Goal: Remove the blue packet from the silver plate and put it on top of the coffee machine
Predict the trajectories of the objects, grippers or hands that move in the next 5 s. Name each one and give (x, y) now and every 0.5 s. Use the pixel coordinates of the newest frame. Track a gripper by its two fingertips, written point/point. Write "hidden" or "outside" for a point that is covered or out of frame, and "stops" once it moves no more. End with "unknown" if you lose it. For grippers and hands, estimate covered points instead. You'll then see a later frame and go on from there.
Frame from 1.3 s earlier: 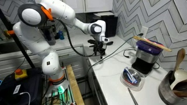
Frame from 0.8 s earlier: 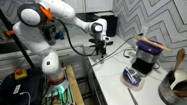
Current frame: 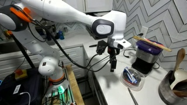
gripper: (112, 72)/(111, 64) (112, 76)/(112, 67) (117, 81)/(121, 72) (123, 80)/(130, 72) (129, 77)/(135, 73) (127, 76)/(134, 72) (128, 75)/(130, 74) (130, 74)/(130, 74) (134, 63)/(134, 62) (125, 72)/(131, 68) (123, 78)/(132, 73)

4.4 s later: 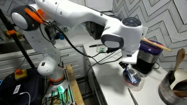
blue packet: (131, 76) (131, 76) (131, 76) (131, 76) (131, 76) (132, 73) (137, 62) (147, 46) (153, 38) (155, 42) (155, 45)
gripper: (126, 69)/(131, 66) (123, 77)/(132, 73) (127, 77)/(131, 75) (126, 77)/(131, 74) (129, 75)/(130, 74) (132, 71)/(132, 71) (134, 63)/(134, 63) (147, 40)/(147, 40) (150, 35)/(150, 35) (153, 41)/(153, 41) (153, 43)/(155, 40)

